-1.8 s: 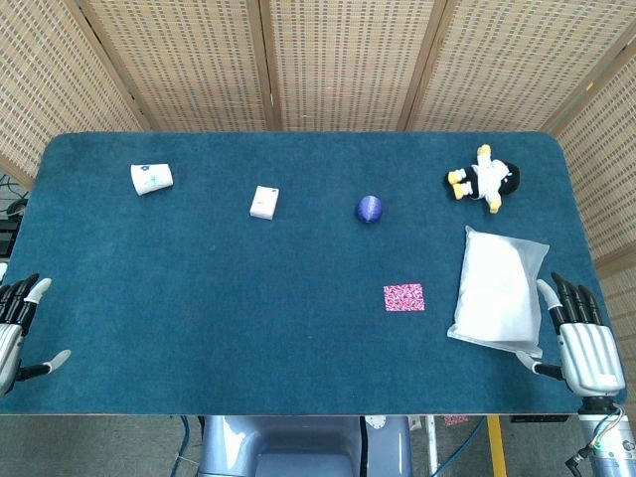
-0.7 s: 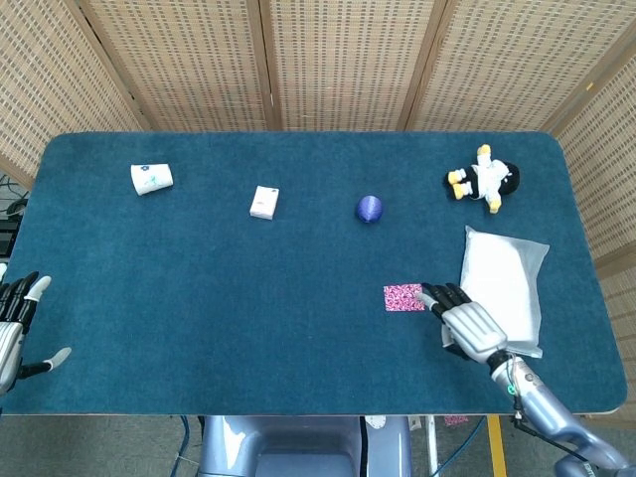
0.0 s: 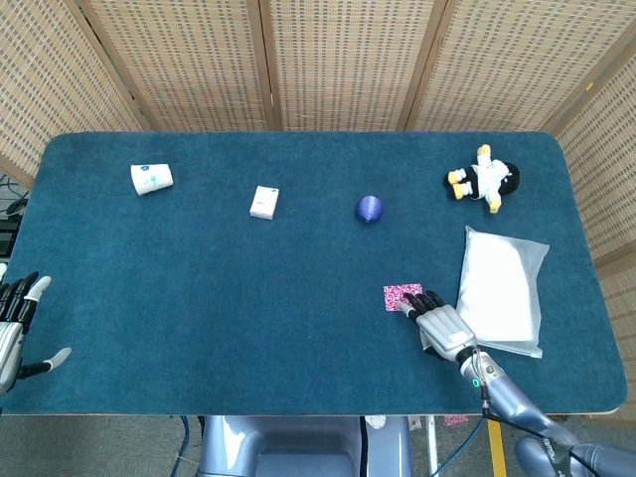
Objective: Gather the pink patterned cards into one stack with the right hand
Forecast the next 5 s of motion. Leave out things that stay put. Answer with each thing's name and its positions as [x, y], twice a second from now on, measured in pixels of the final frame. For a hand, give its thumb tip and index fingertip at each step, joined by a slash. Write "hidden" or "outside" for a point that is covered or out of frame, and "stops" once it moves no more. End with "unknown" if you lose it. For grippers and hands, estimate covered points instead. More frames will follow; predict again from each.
pink patterned card: [403, 297] [402, 299] [395, 325] [390, 346] stops
pink patterned card: hidden [403, 298] [403, 300] [403, 302] [401, 302] [393, 304] [376, 307] [358, 306] [347, 306] stops
right robot hand: [422, 333]/[399, 303] [416, 336]/[394, 309] [412, 359]/[386, 331] [410, 370]/[382, 340] [415, 342]/[389, 310] [405, 345]/[381, 314] [389, 347]/[364, 317] [367, 343]/[343, 313] [356, 336]/[335, 295] [389, 318]/[377, 280] [406, 311]/[398, 275]

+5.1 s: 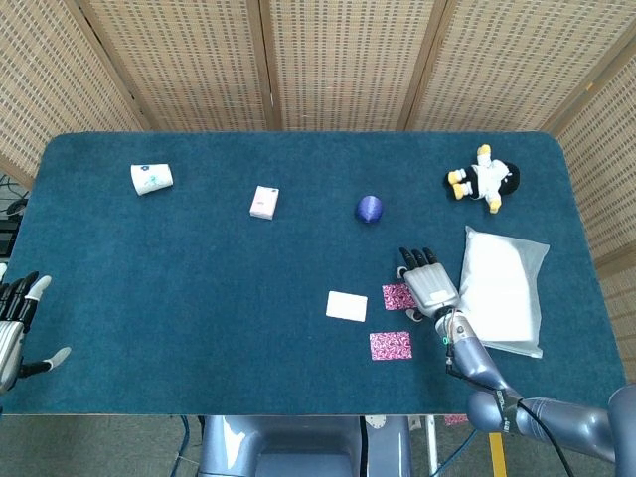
pink patterned card: [402, 296] [402, 296] [402, 296] [402, 296] [401, 295] [399, 294] [399, 294] [400, 296] [401, 315] [397, 336] [392, 344]
right robot hand: [407, 311]/[399, 275] [410, 312]/[402, 278] [409, 312]/[401, 279] [408, 310]/[400, 280] [406, 308]/[399, 280] [404, 307]/[397, 280] [402, 307]/[396, 280] [403, 309]/[399, 282] [406, 325]/[401, 300] [406, 346]/[400, 321] [404, 354]/[398, 329]

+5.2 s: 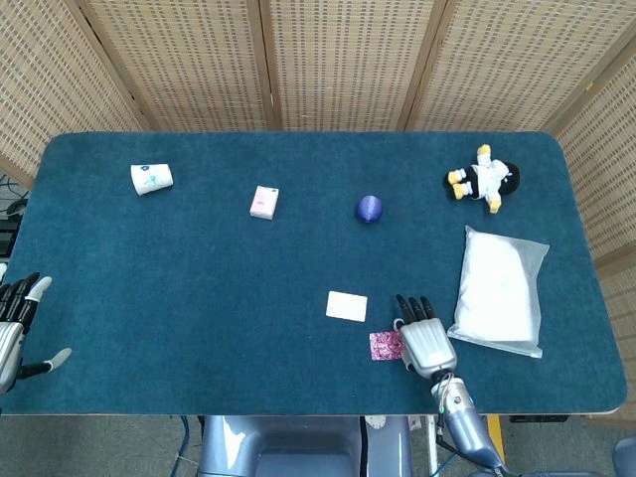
right robot hand: [403, 355]/[397, 329] [401, 358]/[397, 330] [401, 363]/[395, 329] [397, 354]/[392, 318] [376, 326]/[375, 291] [356, 318]/[357, 285] [349, 320]/[352, 289] stops

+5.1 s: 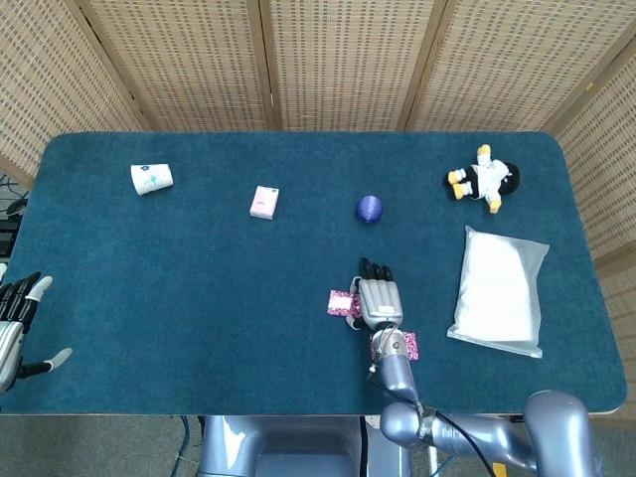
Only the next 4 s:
pink patterned card: [348, 304] [349, 306] [356, 318] [375, 334] [390, 340] [390, 344] stops
right robot hand: [348, 317]/[352, 291] [349, 317]/[353, 293] [359, 330]/[360, 304] [379, 346]/[378, 320] [395, 352]/[393, 325] [397, 357]/[395, 332] [397, 358]/[396, 334] [398, 361]/[395, 331] [399, 361]/[395, 329]

